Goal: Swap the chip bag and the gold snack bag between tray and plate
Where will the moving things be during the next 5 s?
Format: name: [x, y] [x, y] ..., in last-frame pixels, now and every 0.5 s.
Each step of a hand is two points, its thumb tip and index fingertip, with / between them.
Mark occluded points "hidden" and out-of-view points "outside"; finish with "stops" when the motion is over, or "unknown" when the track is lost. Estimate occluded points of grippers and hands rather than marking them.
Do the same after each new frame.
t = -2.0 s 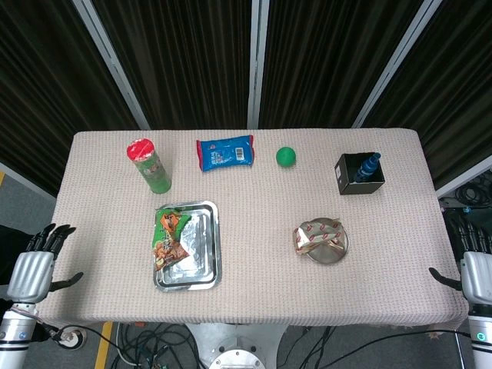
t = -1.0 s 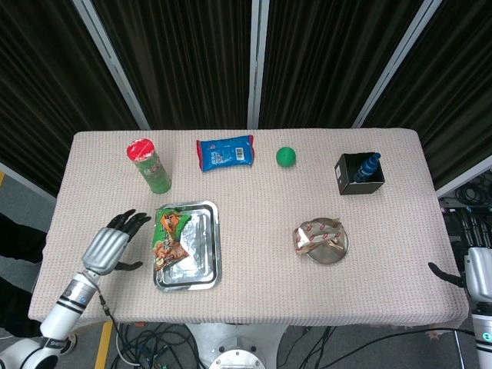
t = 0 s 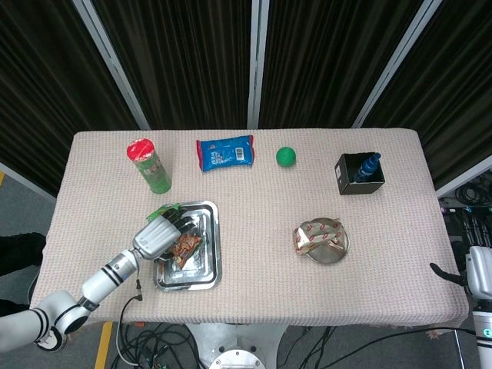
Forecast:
green and orange chip bag: [175, 236] [170, 230] [190, 224] [233, 208] [254, 217] stops
gold snack bag: [319, 236] [319, 236] [319, 236] [319, 236] [319, 236] [319, 236] [319, 236] [319, 236] [319, 238] [313, 231] [265, 269]
round metal plate: [325, 241] [325, 241] [325, 241] [325, 241] [325, 241] [325, 241] [325, 241] [326, 242] [329, 251] stops
left robot hand: [174, 254]/[194, 224] [179, 248]/[192, 230] [197, 237]/[211, 218] [239, 219]/[254, 201] [256, 218]/[272, 201] [216, 206]/[238, 175] [129, 246]/[134, 204] [88, 270]/[80, 226] [85, 277]/[78, 234] [81, 275]/[70, 232] [68, 277]/[55, 234]
right robot hand: [430, 264]/[460, 214] [430, 265]/[460, 214] [433, 265]/[463, 215] [440, 266]/[471, 218] [438, 267]/[470, 218] [416, 264]/[431, 213] [357, 251]/[347, 204] [322, 243]/[307, 212] [317, 248]/[308, 221] [313, 242]/[303, 213] [271, 277]/[254, 251]

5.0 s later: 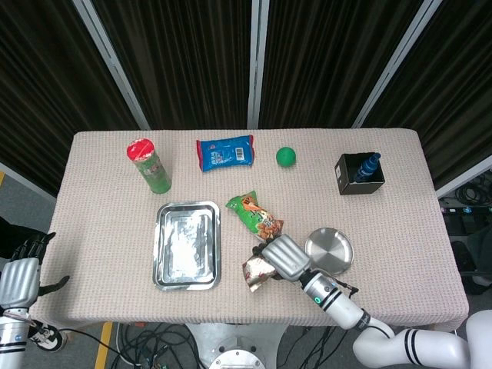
green and orange chip bag: [255, 219] [255, 219] [255, 219] [256, 218] [261, 214] [279, 212] [323, 236] [326, 243] [324, 246] stops
gold snack bag: [265, 269] [254, 258] stops
left robot hand: [68, 277]/[55, 234] [64, 278]/[49, 235] [65, 279]/[52, 236] [66, 282]/[54, 240] [67, 283]/[54, 241] [69, 282]/[57, 239] [73, 279]/[63, 237] [76, 279]/[66, 237] [86, 276]/[79, 234] [139, 270]/[147, 230] [213, 270]/[240, 241]
right robot hand: [271, 277]/[254, 251] [259, 270]/[232, 228] [257, 239]/[246, 191] [249, 230]/[247, 189] [256, 221]/[255, 193] [277, 218]/[272, 193] [324, 245]/[317, 219] [326, 252]/[319, 224] [330, 256]/[325, 208] [371, 238]/[388, 182] [416, 210]/[457, 153]

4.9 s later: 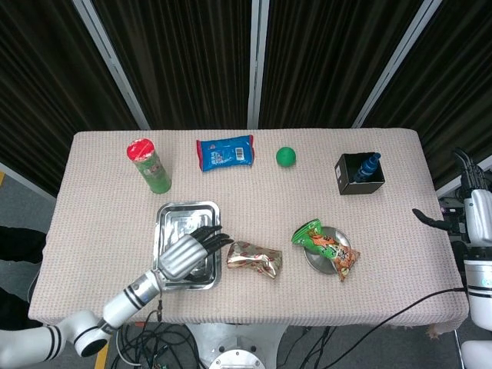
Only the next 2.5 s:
gold snack bag: [254, 258] [254, 258] [251, 263] [219, 238] [196, 242] [181, 244]
left robot hand: [206, 268]/[233, 241] [241, 275]/[269, 241] [245, 271]/[261, 254] [217, 245]/[227, 229] [166, 249]/[172, 214] [135, 251]/[140, 204]
right robot hand: [413, 210]/[453, 151] [430, 211]/[474, 157] [430, 214]/[471, 158] [424, 214]/[464, 160] [418, 227]/[452, 173] [414, 234]/[444, 181]

